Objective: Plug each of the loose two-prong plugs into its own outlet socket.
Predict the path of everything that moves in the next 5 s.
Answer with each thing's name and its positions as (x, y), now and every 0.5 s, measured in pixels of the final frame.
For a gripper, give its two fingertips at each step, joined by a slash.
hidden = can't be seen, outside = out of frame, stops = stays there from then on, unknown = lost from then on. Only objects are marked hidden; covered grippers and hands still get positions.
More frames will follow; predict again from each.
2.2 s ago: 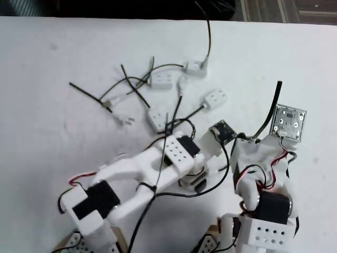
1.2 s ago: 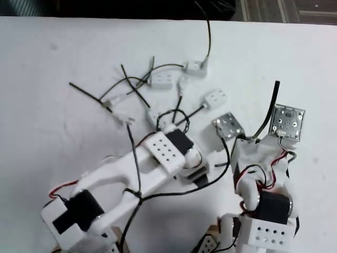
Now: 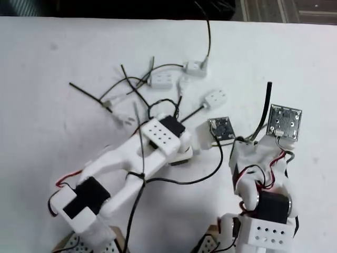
white two-prong plug with black cord: (255, 131) (256, 130) (258, 131) (259, 130) (259, 129) (262, 130) (249, 130) (249, 139) (243, 136) (222, 137) (180, 143)
white outlet socket with long black cord: (196, 148) (194, 155) (194, 155) (193, 156) (191, 158) (184, 159) (169, 161) stops
left gripper: (184, 161)/(180, 147) (185, 172)/(180, 151) (188, 170)/(183, 149) (188, 169)/(185, 149) (185, 170)/(183, 150) (176, 173)/(176, 151) (156, 170)/(160, 152) (149, 166)/(151, 150) (129, 151)/(122, 138) (110, 146)/(97, 137) (92, 156)/(79, 150)
right gripper: (239, 137)/(250, 138) (239, 136)/(251, 137) (241, 136)/(253, 137) (243, 135)/(254, 137) (242, 133)/(255, 135) (243, 128)/(259, 132) (227, 127)/(243, 128) (229, 132)/(247, 133) (226, 133)/(244, 133) (211, 138)/(227, 136) (179, 147)/(190, 141)

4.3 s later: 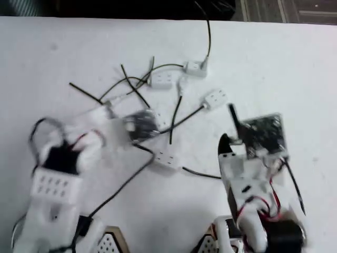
white two-prong plug with black cord: (239, 135) (197, 140) (155, 146) (142, 147) (136, 146) (132, 147) (129, 148) (125, 147) (119, 136) (112, 125) (106, 133)
left gripper: (117, 142)/(104, 132) (99, 152)/(86, 145) (82, 162)/(68, 158) (79, 165)/(65, 161) (79, 166)/(65, 162) (80, 166)/(65, 162) (80, 166)/(66, 163) (80, 166)/(65, 162) (78, 161)/(63, 158) (77, 156)/(60, 153) (101, 140)/(82, 131)
right gripper: (224, 134)/(242, 133) (192, 143)/(205, 139) (160, 153)/(168, 145) (151, 156)/(157, 146) (147, 157)/(153, 147) (145, 158)/(151, 148) (144, 159)/(150, 149) (143, 159)/(148, 149) (139, 154)/(145, 144) (136, 149)/(142, 139) (122, 151)/(129, 140)

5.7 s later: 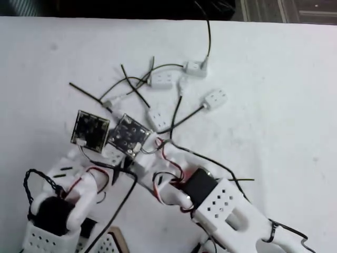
white two-prong plug with black cord: (116, 142) hidden (130, 149) (135, 164) (136, 170) (133, 171) (130, 173) (130, 173) (130, 173) (119, 155) (111, 126)
left gripper: (125, 157)/(107, 136) (93, 125)/(73, 126) (69, 134)/(42, 138) (65, 139)/(41, 143) stops
right gripper: (125, 156)/(132, 145) (132, 148)/(140, 138) (133, 152)/(142, 142) (143, 168)/(151, 159) (151, 178)/(158, 168) (157, 183)/(163, 172) (155, 184)/(162, 173) (155, 185)/(162, 173) (155, 185)/(162, 174) (147, 179)/(154, 168) (141, 168)/(149, 158)

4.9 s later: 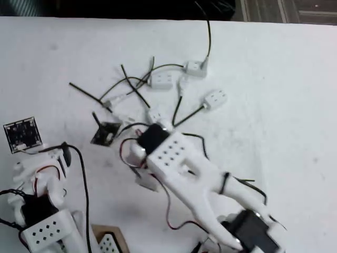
white two-prong plug with black cord: (108, 137) (127, 113) (137, 126) (140, 137) (142, 144) (165, 134) (193, 119) (222, 105) (250, 103) (265, 104) (268, 104)
white outlet socket with long black cord: hidden (172, 165) hidden hidden (172, 165) (172, 165) (172, 165) (172, 165) (172, 165) (174, 161) (177, 155)
left gripper: (64, 142)/(41, 145) (64, 142)/(41, 145) (103, 138)/(80, 133) (122, 146)/(102, 136) (134, 158)/(118, 143) (138, 161)/(122, 146) (139, 160)/(123, 147) (138, 161)/(123, 149) (149, 167)/(136, 154) (165, 165)/(152, 152) (166, 152)/(153, 141)
right gripper: (138, 173)/(146, 163) (150, 154)/(160, 146) (151, 160)/(161, 151) (146, 169)/(155, 158) (140, 176)/(148, 165) (157, 164)/(167, 155) (181, 148)/(192, 141) (204, 133)/(217, 130) (226, 132)/(240, 130) (237, 133)/(251, 132) (240, 133)/(253, 132)

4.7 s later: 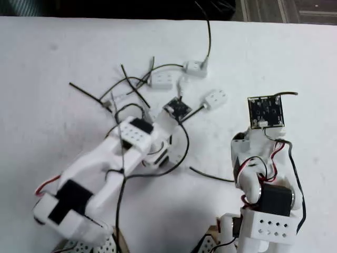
white two-prong plug with black cord: (268, 104) (268, 104) (268, 104) (268, 104) (250, 104) (233, 104) (190, 103) (160, 112) (152, 117) (154, 118) (151, 115)
white outlet socket with long black cord: (175, 159) (178, 152) (178, 152) (178, 152) (178, 152) (178, 152) (178, 152) hidden hidden hidden hidden
white outlet socket with black cord: (157, 119) hidden hidden hidden hidden (151, 116) stops
left gripper: (168, 162)/(155, 150) (165, 145)/(152, 134) (165, 128)/(148, 117) (180, 130)/(165, 119) (159, 121)/(144, 110) (138, 111)/(123, 102) (115, 137)/(99, 130) (103, 151)/(86, 147) stops
right gripper: (240, 133)/(253, 132) (240, 133)/(253, 132) (240, 133)/(253, 132) (240, 133)/(253, 132) (227, 133)/(240, 131) (214, 134)/(227, 130) (184, 140)/(196, 134) (163, 147)/(173, 139) (156, 147)/(167, 139) (160, 147)/(170, 139) (160, 147)/(170, 139)

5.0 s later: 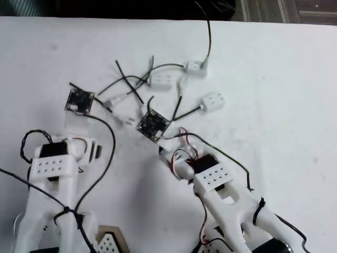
white two-prong plug with black cord: (151, 115) (154, 114) (149, 119) (136, 120) (139, 121) (142, 122) (147, 122) (157, 121) (165, 123) (174, 131) (191, 143)
left gripper: (101, 152)/(84, 149) (101, 152)/(84, 149) (101, 152)/(84, 149) (101, 152)/(84, 149) (102, 151)/(85, 148) (107, 145)/(91, 142) (124, 137)/(107, 131) (146, 137)/(129, 125) (155, 137)/(140, 125) (161, 139)/(147, 128) (168, 144)/(156, 133)
right gripper: (160, 147)/(170, 139) (162, 145)/(172, 138) (160, 150)/(170, 142) (157, 150)/(165, 140) (161, 151)/(169, 142) (163, 153)/(171, 144) (164, 153)/(172, 144) (165, 152)/(173, 143) (169, 152)/(178, 143) (173, 157)/(183, 149) (174, 159)/(183, 151)

